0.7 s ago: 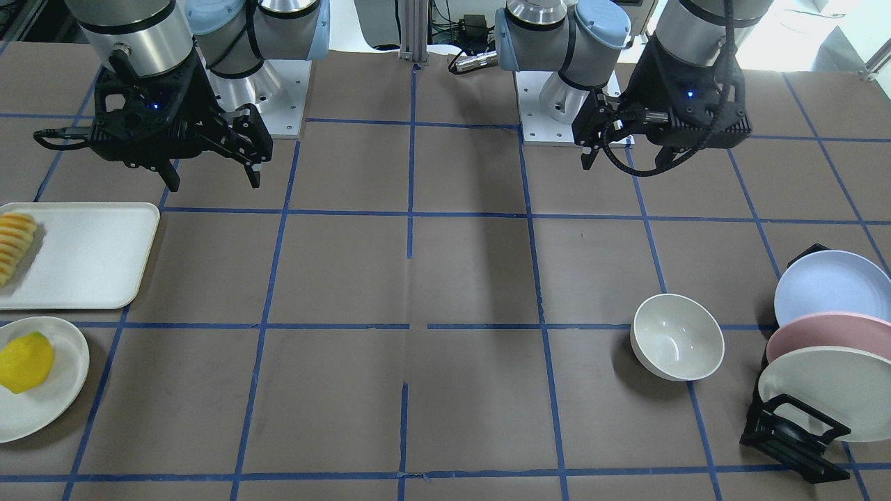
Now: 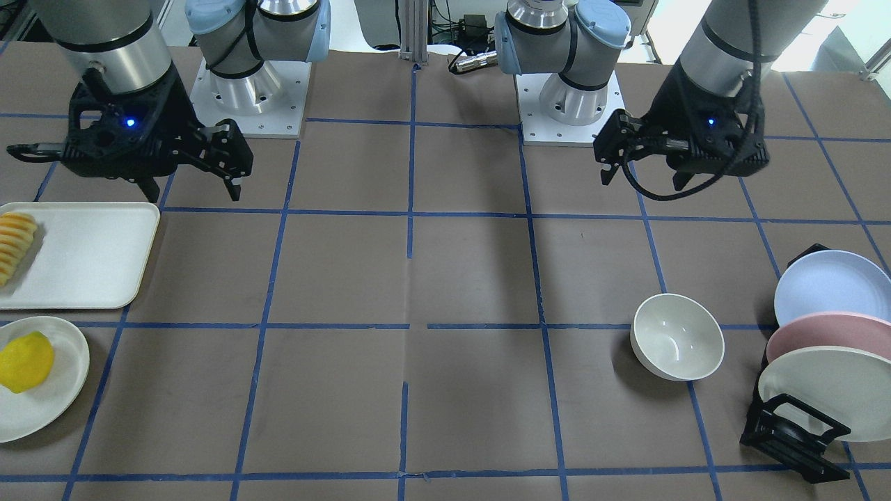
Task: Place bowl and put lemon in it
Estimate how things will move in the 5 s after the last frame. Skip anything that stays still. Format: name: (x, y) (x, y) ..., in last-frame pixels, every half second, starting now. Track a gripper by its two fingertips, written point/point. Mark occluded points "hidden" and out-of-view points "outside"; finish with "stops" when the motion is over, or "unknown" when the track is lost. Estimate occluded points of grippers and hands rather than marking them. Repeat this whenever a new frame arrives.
white bowl: (677, 337) (677, 337) (677, 337) (677, 337) (677, 337) (666, 332) (653, 326) (552, 321) (448, 316) (418, 318) (411, 323)
yellow lemon: (24, 362) (24, 362) (24, 362) (24, 362) (24, 362) (24, 362) (24, 362) hidden hidden hidden (84, 218)
robot's left gripper: (672, 187)/(607, 182) (735, 282)/(679, 280) (740, 317)/(691, 315) (729, 331)/(682, 329) (714, 338)/(684, 336) (702, 339)/(702, 339) (684, 333)/(684, 333) (551, 326)/(551, 326) (473, 320)/(473, 320) (455, 322)/(455, 322) (456, 328)/(446, 327)
robot's right gripper: (234, 196)/(159, 197) (71, 238)/outside outside outside (27, 339)/outside (49, 354)/outside (54, 356)/(4, 362) (49, 358)/(13, 362) (16, 338)/outside (5, 235)/outside (126, 217)/(77, 219)

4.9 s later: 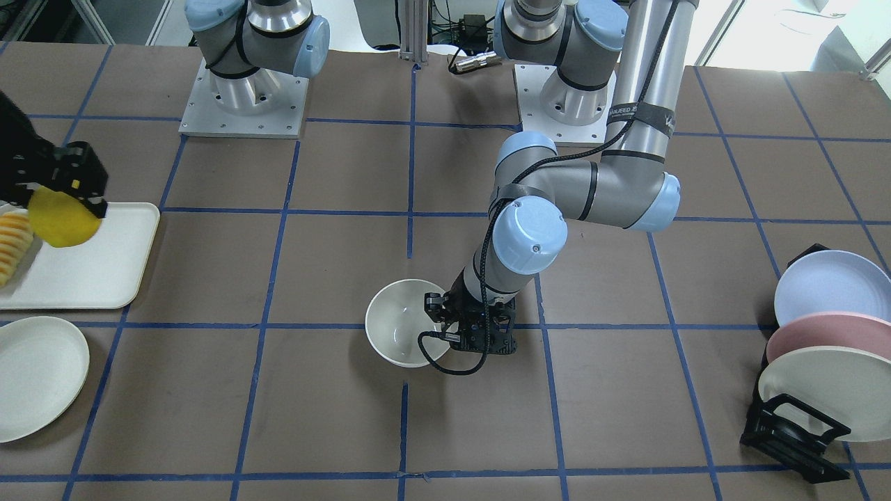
yellow lemon: (63, 216) (214, 233) (358, 253) (409, 300) (411, 313) (413, 326) stops
robot's left gripper: (452, 327)/(448, 327) (523, 315)/(473, 310) (625, 232)/(560, 223) (646, 176)/(579, 169) stops
robot's right gripper: (102, 214)/(53, 216) (270, 234)/(224, 235) (383, 245)/(340, 246) (428, 287)/(390, 289) (427, 328)/(393, 330) (426, 328)/(392, 330) (436, 325)/(382, 328) (427, 267)/(363, 270) (403, 198)/(334, 199) (300, 225)/(229, 217) (272, 208)/(199, 203)

